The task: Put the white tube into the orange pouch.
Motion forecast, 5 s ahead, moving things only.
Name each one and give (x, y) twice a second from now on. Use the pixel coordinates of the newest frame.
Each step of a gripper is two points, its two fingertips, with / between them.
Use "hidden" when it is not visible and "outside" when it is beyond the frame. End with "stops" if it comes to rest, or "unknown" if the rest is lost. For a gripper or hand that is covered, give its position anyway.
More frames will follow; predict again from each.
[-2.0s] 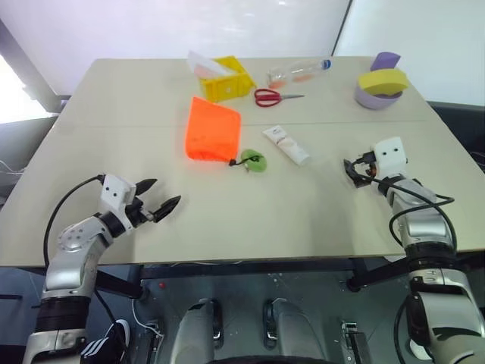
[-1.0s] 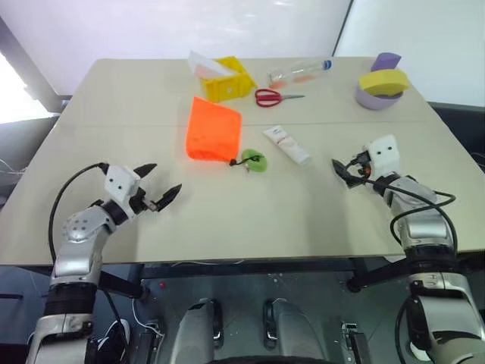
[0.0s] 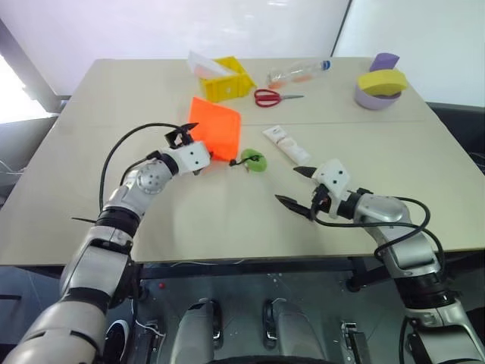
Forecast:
orange drawstring pouch: (213, 131) (215, 131) (218, 130) (219, 130) (217, 136) (215, 153) (209, 171) stops
green ring: (254, 160) (256, 160) (258, 160) (258, 160) (254, 162) (243, 167) (249, 172) stops
left gripper: (199, 123)/(213, 152) (202, 133)/(210, 162) (212, 131)/(217, 155) (215, 143)/(217, 147) (217, 135)/(219, 140) (215, 140)/(217, 144) (205, 173)/(208, 180) (216, 176)/(218, 183) stops
right gripper: (274, 195)/(293, 168) (275, 193)/(293, 167) (276, 190)/(296, 165) (277, 191)/(296, 165) (277, 190)/(297, 164) (278, 190)/(297, 165) (281, 187)/(301, 161) (291, 164)/(315, 144) (291, 147)/(315, 130) (284, 156)/(299, 135) (283, 168)/(294, 149)

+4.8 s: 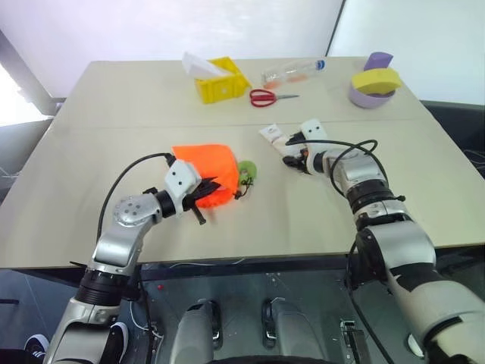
orange drawstring pouch: (207, 173) (209, 172) (210, 171) (210, 170) (208, 162) (208, 162) (208, 163) stops
white tube: (283, 144) (277, 160) (254, 186) (229, 201) (209, 180) (224, 182) (217, 180) (211, 177) (206, 176) stops
right gripper: (283, 159)/(292, 139) (283, 180)/(296, 165) (265, 209)/(280, 193) (242, 223)/(257, 206) (221, 206)/(238, 191) (236, 205)/(252, 191) (225, 199)/(240, 186) (214, 194)/(227, 181) (206, 190)/(218, 177) (207, 189)/(220, 177) (203, 195)/(217, 181)

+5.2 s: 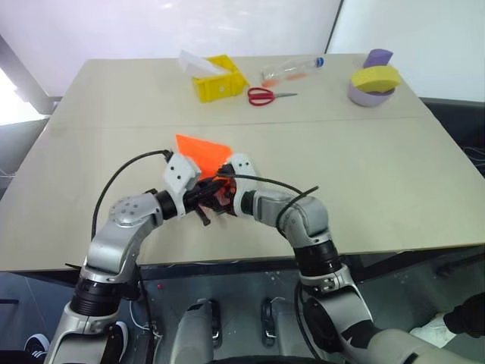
orange drawstring pouch: (204, 166) (205, 169) (208, 171) (205, 172) (206, 173) (207, 172) (209, 171) (208, 176) stops
white tube: (207, 180) (211, 186) (217, 189) (210, 188) (211, 189) (212, 189) stops
green ring: hidden (243, 178) (247, 182) (243, 184) (245, 185) (247, 184) (276, 182) (280, 182) (278, 181) (276, 181) (281, 175)
left gripper: (221, 177)/(226, 182) (217, 184)/(221, 188) (214, 191)/(217, 194) (199, 198)/(202, 201) (199, 200)/(202, 203) (200, 201)/(204, 203) (203, 199)/(208, 202) (205, 196)/(217, 215) (226, 194)/(231, 216) (246, 192)/(245, 217) (246, 192)/(244, 213)
right gripper: (199, 200)/(214, 184) (202, 206)/(223, 187) (219, 224)/(235, 195) (244, 180)/(263, 163) (240, 178)/(261, 163) (246, 184)/(254, 174) (280, 180)/(286, 175) (285, 180)/(290, 175) (283, 179)/(289, 174) (281, 178)/(287, 174) (285, 174)/(290, 169)

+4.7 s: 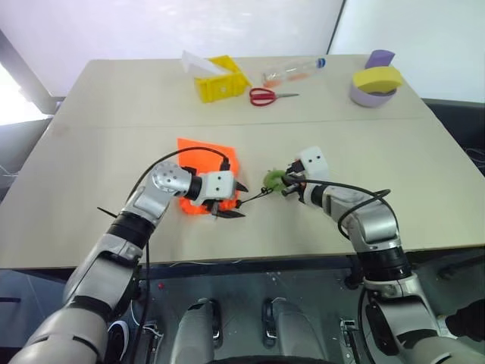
green ring: (277, 180) (283, 171) (290, 162) (293, 158) (294, 160) (299, 163) (295, 167) stops
left gripper: (249, 191)/(246, 216) (245, 193)/(243, 210) (241, 196)/(241, 204) (234, 197)/(234, 202) (229, 198)/(229, 203) (232, 193)/(233, 210) (217, 159)/(225, 184) (199, 168)/(208, 196) (201, 182)/(209, 213) (191, 180)/(201, 209) (184, 183)/(195, 210)
right gripper: (281, 178)/(287, 174) (287, 171)/(292, 165) (293, 163)/(296, 157) (297, 160)/(300, 154) (297, 162)/(301, 155) (303, 166)/(306, 159) (293, 166)/(303, 156) (282, 161)/(299, 151) (254, 195)/(265, 176) (236, 211)/(239, 203) (226, 214)/(228, 210)

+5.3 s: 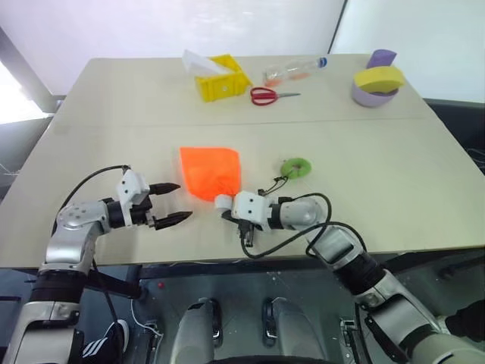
white tube: (219, 180) (223, 172) (221, 172) (223, 171) (226, 169) (227, 168) (226, 168) (223, 169) (221, 173) (219, 176) (217, 178)
green ring: (296, 168) (296, 168) (296, 168) hidden hidden hidden hidden hidden hidden hidden (274, 177)
left gripper: (181, 187)/(192, 212) (185, 186)/(197, 212) (194, 185)/(205, 213) (215, 175)/(222, 205) (235, 163)/(239, 195) (240, 164)/(243, 190) (243, 167)/(245, 184) (240, 172)/(241, 180) (219, 159)/(225, 172) (197, 145)/(210, 165) (171, 148)/(189, 168)
right gripper: (221, 215)/(224, 211) (239, 202)/(241, 199) (244, 190)/(253, 173) (246, 180)/(253, 169) (253, 168)/(256, 163) (254, 164)/(257, 161) (254, 164)/(256, 161) (255, 164)/(258, 161) (266, 183)/(272, 170) (276, 202)/(287, 180) (285, 209)/(298, 179)

